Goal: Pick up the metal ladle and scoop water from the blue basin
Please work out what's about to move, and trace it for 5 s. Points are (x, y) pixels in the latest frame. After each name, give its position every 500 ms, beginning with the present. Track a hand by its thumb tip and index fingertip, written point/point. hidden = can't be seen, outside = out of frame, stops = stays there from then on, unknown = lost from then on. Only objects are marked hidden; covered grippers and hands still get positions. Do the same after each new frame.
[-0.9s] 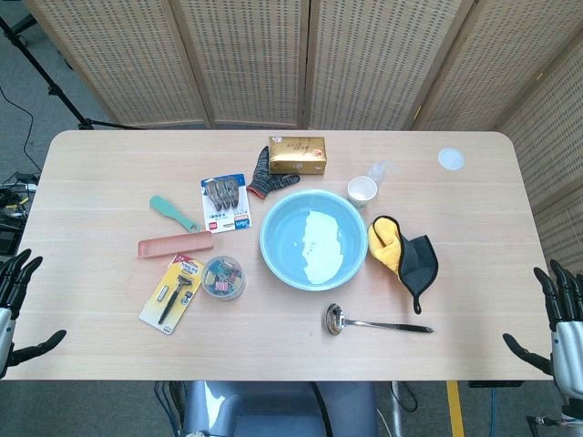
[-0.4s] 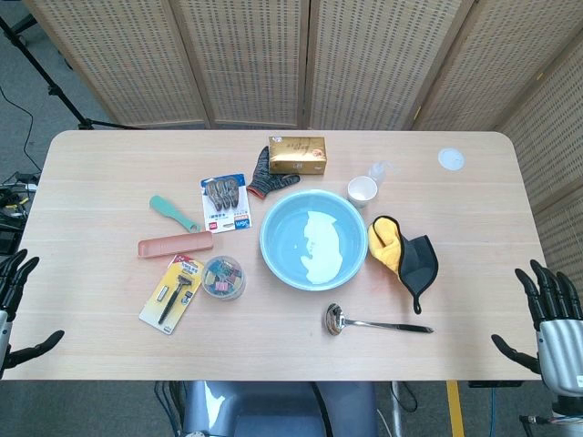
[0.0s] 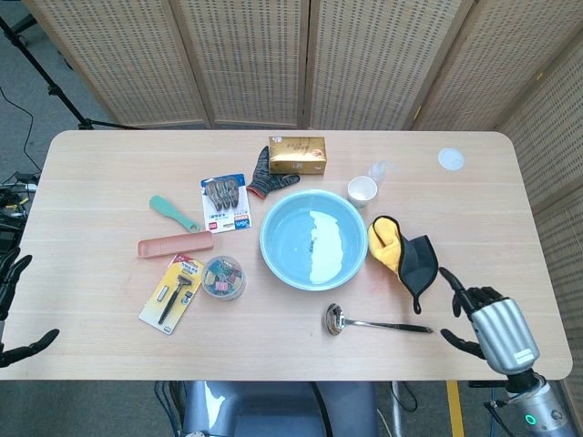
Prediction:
metal ladle with black handle: (372, 323) (372, 323) (372, 323) (372, 323) (372, 323) (372, 323) (372, 323) (372, 323) (371, 329) (364, 334) (355, 334)
right robot hand: (443, 330)/(441, 269) (402, 344)/(388, 299) (387, 342)/(377, 310) (390, 336)/(384, 313) (401, 333)/(397, 315) (406, 334)/(403, 317) (408, 334)/(404, 319) (407, 331)/(405, 320) (407, 328)/(405, 321) (402, 329)/(399, 322) (396, 328)/(392, 320)

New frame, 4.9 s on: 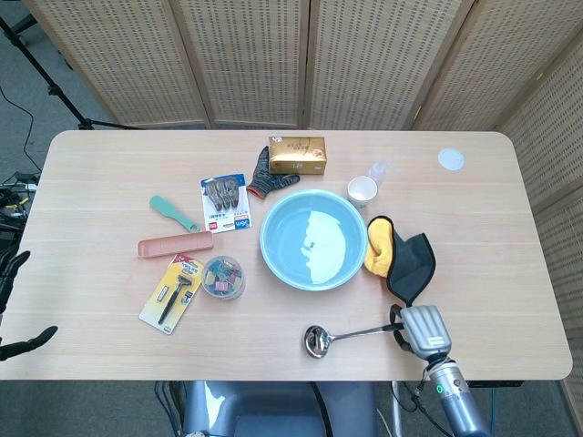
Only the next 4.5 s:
metal ladle with black handle: (356, 335) (349, 328) (343, 275) (339, 246) (339, 220) (344, 212) (344, 218) (344, 228) (347, 241) (349, 246)
left robot hand: (56, 327)/(30, 252) (56, 328)/(28, 253) (56, 327)/(27, 251) (54, 325)/(24, 249) (51, 323)/(20, 248) (49, 321)/(15, 248) (49, 320)/(16, 247) (51, 320)/(19, 245) (51, 321)/(21, 245) (53, 322)/(24, 246)
right robot hand: (396, 330)/(393, 322) (394, 321)/(390, 312) (388, 273)/(391, 263) (379, 245)/(380, 236) (372, 220)/(371, 212) (373, 210)/(372, 201) (370, 216)/(369, 206) (370, 228)/(369, 218) (376, 242)/(376, 233) (385, 245)/(384, 236)

